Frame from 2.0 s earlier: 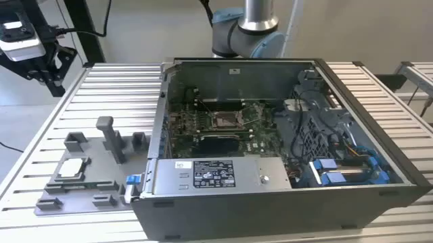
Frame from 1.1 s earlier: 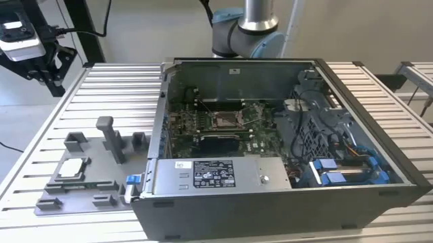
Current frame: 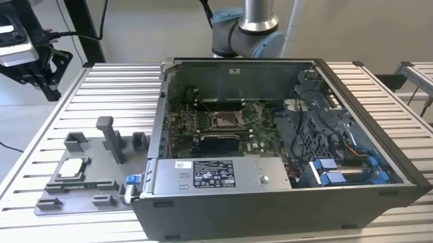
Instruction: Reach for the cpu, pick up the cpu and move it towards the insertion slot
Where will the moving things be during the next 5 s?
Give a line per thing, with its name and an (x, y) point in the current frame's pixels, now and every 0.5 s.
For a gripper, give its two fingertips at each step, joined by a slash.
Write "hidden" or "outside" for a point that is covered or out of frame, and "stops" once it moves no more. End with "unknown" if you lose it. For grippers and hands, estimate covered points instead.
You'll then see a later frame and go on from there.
gripper: (54, 95)/(54, 95) (50, 99)/(50, 99) (46, 101)/(46, 101) (42, 104)/(42, 104) (41, 104)/(41, 104) (41, 104)/(41, 104) (41, 104)/(41, 104) (41, 104)/(41, 104) (41, 105)/(41, 105) (40, 105)/(40, 105) (62, 101)/(10, 101)

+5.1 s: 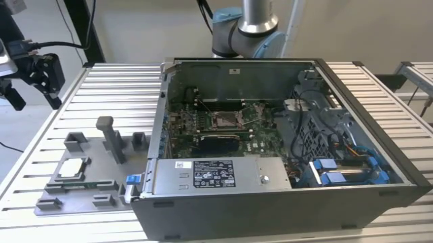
gripper: (62, 101)/(10, 101) (63, 102)/(11, 102) (65, 106)/(14, 106) (66, 108)/(15, 108) (66, 109)/(16, 110) (66, 110)/(17, 110) (67, 110)/(17, 111) (67, 112)/(18, 112) (68, 113)/(19, 113) stops

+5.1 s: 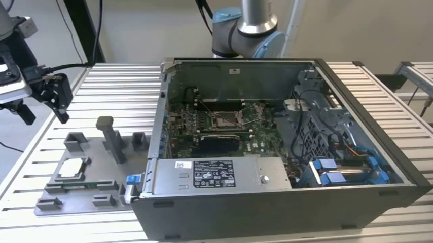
gripper: (69, 115)/(20, 115) (69, 116)/(21, 116) (70, 117)/(22, 117) (70, 118)/(23, 118) (71, 119)/(23, 119) (71, 120)/(24, 120) (72, 121)/(25, 121) (73, 122)/(26, 122) (74, 124)/(27, 125) (75, 127)/(29, 127) (76, 129)/(31, 130)

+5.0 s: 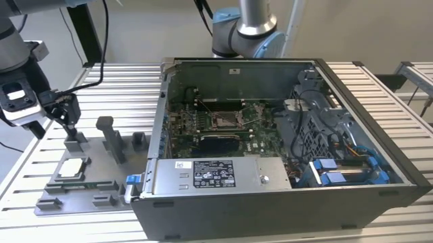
gripper: (76, 129)/(31, 130) (77, 132)/(32, 133) (78, 135)/(34, 136) (79, 138)/(35, 139) (80, 140)/(37, 141) (81, 143)/(38, 144) (82, 145)/(39, 146) (82, 147)/(40, 149) (82, 150)/(41, 151) (83, 152)/(42, 153) (83, 155)/(43, 156)

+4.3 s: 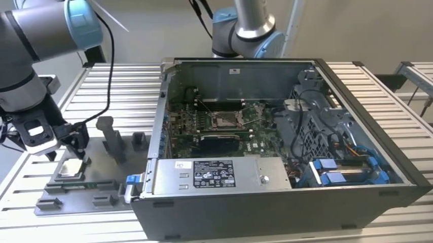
gripper: (83, 151)/(42, 152) (83, 153)/(42, 155) (84, 156)/(43, 158) (85, 158)/(45, 160) (85, 159)/(45, 161) (85, 160)/(45, 162) (85, 161)/(45, 162) (85, 161)/(45, 163) (85, 161)/(45, 163) (68, 165)/(68, 165) (68, 165)/(68, 165)

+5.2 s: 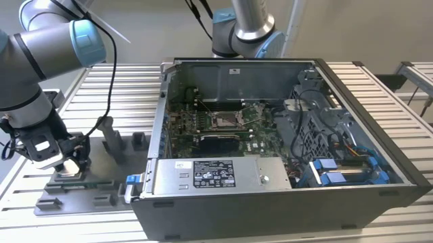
silver square CPU: (71, 167) (69, 165) (67, 162) (65, 160) (62, 157) (59, 154) (58, 152) (56, 150) (55, 148) (54, 146) (52, 143)
gripper: (68, 165)/(68, 165) (67, 163)/(67, 163) (65, 161)/(65, 161) (64, 160)/(64, 160) (63, 157)/(63, 157) (60, 153)/(60, 153) (59, 151)/(59, 151) (58, 150)/(58, 150) (57, 149)/(57, 149) (56, 147)/(56, 147) (54, 144)/(54, 144)

